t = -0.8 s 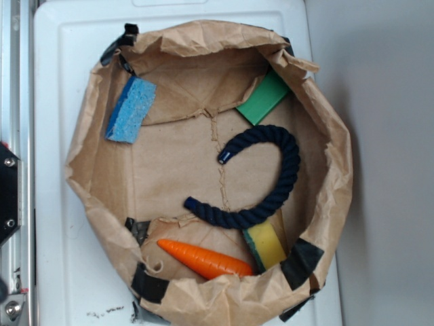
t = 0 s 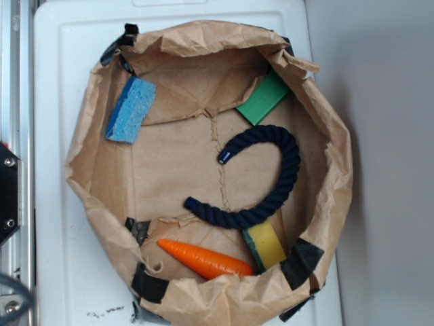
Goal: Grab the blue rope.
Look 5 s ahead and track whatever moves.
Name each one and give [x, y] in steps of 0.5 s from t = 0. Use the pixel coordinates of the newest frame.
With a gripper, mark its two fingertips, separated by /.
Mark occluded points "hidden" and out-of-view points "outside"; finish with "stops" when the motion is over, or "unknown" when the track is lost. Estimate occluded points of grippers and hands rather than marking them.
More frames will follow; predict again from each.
orange toy carrot: [210, 262] [210, 262] [210, 262] [210, 262] [210, 262] [210, 262] [210, 262] [220, 257] [229, 252] [233, 250] [233, 250]
yellow and green sponge: [266, 247] [266, 247] [266, 247] [266, 247] [266, 247] [266, 247] [266, 247] [269, 244] [271, 242] stops
black robot gripper: outside outside [222, 229]/[214, 143] [223, 228]/[215, 144] [224, 228]/[211, 146] [217, 211]/[208, 134] [197, 232]/[203, 160] [191, 240]/[200, 168] [186, 248]/[197, 176] [199, 235]/[213, 163] [224, 208]/[241, 135]

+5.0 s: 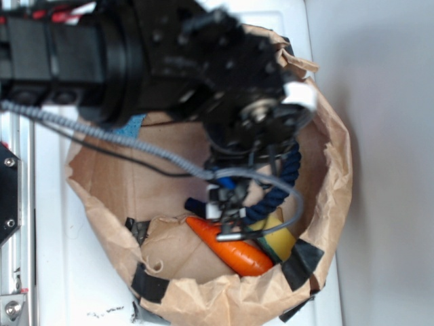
yellow and green sponge: [273, 240] [281, 241] [290, 242] [290, 240] [283, 237] [275, 237] [275, 237] [275, 237] [275, 237] [274, 242] [273, 247]
black robot gripper: [224, 208]/[241, 135] [238, 226]/[252, 153] [252, 245]/[263, 171] [254, 248]/[262, 173] [253, 228]/[254, 152] [260, 196]/[242, 123] [260, 199]/[218, 133] [279, 200]/[239, 137] [287, 204]/[248, 141] [290, 214]/[254, 151] [288, 217]/[260, 167]

